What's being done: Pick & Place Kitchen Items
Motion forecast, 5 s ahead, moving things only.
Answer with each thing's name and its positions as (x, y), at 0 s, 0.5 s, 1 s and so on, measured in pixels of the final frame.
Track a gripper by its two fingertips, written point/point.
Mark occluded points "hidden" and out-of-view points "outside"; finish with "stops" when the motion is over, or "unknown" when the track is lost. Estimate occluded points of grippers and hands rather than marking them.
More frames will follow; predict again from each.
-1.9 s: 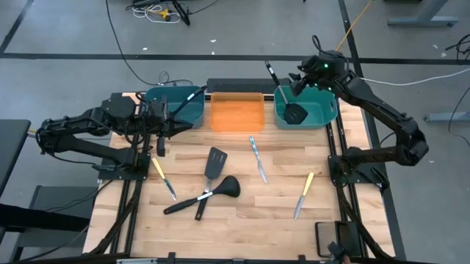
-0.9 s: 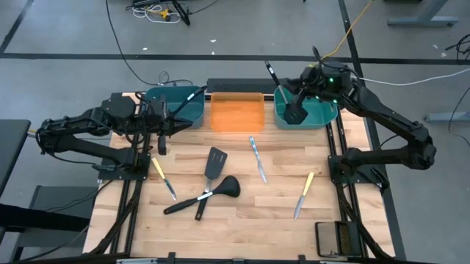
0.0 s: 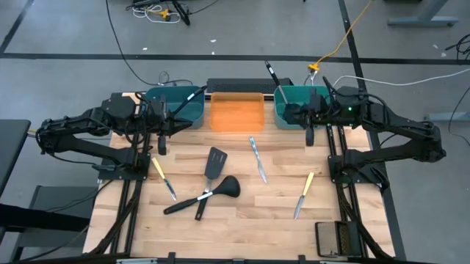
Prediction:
robot's right gripper: (282, 116)/(282, 116) (283, 138)/(283, 138) (295, 161)/(295, 161) (307, 169)/(307, 169) (310, 179)/(310, 179) (310, 183)/(310, 183) (309, 185)/(308, 183) (307, 184)/(303, 178) (308, 188)/(300, 176) stops

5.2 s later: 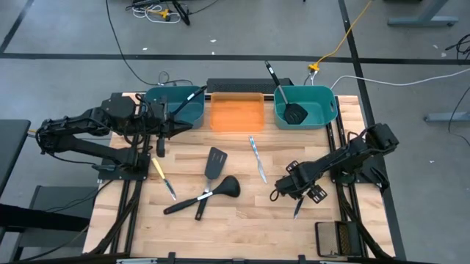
yellow-handled knife: (303, 196) (303, 196) (303, 196) (302, 195) (299, 192) (300, 191) (299, 192) (294, 194) (284, 196) (274, 193) (271, 189)
robot's right gripper: (312, 190)/(302, 179) (315, 189)/(306, 178) (316, 188)/(307, 177) (314, 187)/(309, 179) (313, 185)/(310, 181) (313, 186)/(311, 183) (316, 185)/(313, 182) (307, 187)/(305, 184) (299, 190)/(297, 187) (284, 191)/(282, 187) (282, 190)/(281, 186)

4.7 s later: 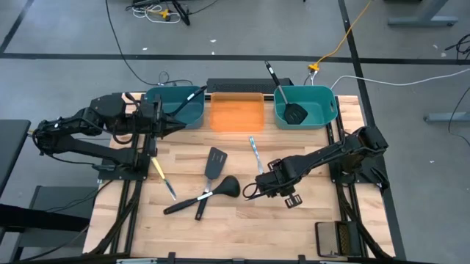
yellow-handled knife: (270, 191) (272, 188) (278, 172) (283, 156) (287, 143) (289, 127) (287, 113) (286, 106) (287, 86) (281, 81) (275, 81)
robot's right gripper: (283, 190)/(281, 187) (282, 189)/(281, 185) (283, 175)/(282, 171) (287, 162)/(286, 158) (290, 149)/(290, 145) (288, 132)/(288, 127) (289, 122)/(290, 117) (287, 116)/(288, 111) (286, 100)/(287, 96) (281, 94)/(283, 90) (277, 93)/(279, 90)

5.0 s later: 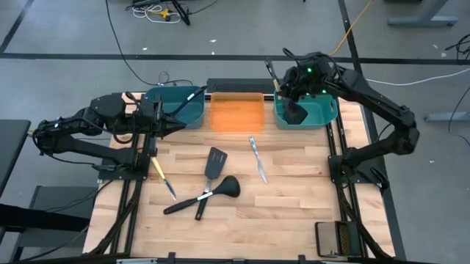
yellow-handled knife: (275, 81) (268, 84) (262, 89) (255, 96) (248, 103) (245, 106) (245, 108) (245, 110) (245, 111) (245, 111) (239, 120)
robot's right gripper: (277, 93)/(279, 90) (272, 97)/(274, 93) (267, 102)/(269, 98) (263, 108)/(264, 105) (256, 115)/(257, 112) (255, 118)/(256, 115) (253, 118)/(254, 115) (252, 122)/(254, 119) stops

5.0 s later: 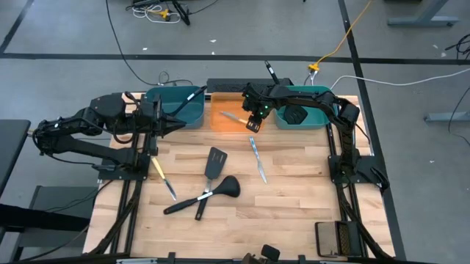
robot's left gripper: (186, 124)/(186, 124) (186, 124)/(186, 124) (186, 123)/(186, 123) (186, 123)/(186, 123) (186, 122)/(186, 123) (186, 123)/(186, 123) (186, 128)/(186, 128) (193, 142)/(193, 142) (196, 153)/(196, 153) (190, 166)/(190, 166) (187, 186)/(187, 186)
robot's right gripper: (252, 123)/(254, 118) (251, 122)/(253, 117) (252, 115)/(254, 109) (255, 106)/(258, 100) (253, 108)/(254, 106) (253, 117)/(253, 117) (259, 126)/(259, 126) (265, 125)/(265, 124) stops

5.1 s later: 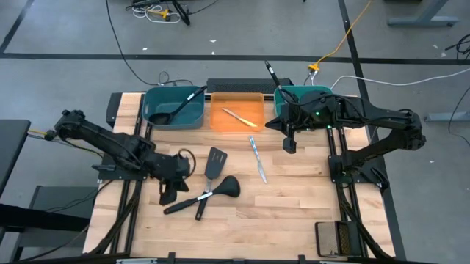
robot's left gripper: (188, 190)/(188, 190) (190, 201)/(190, 201) (186, 208)/(186, 208) (181, 211)/(181, 211) (179, 205)/(179, 205) (178, 204)/(178, 205) (183, 204)/(183, 204) (187, 208)/(187, 208) (188, 208)/(189, 208) (185, 210)/(186, 215) (183, 207)/(186, 218)

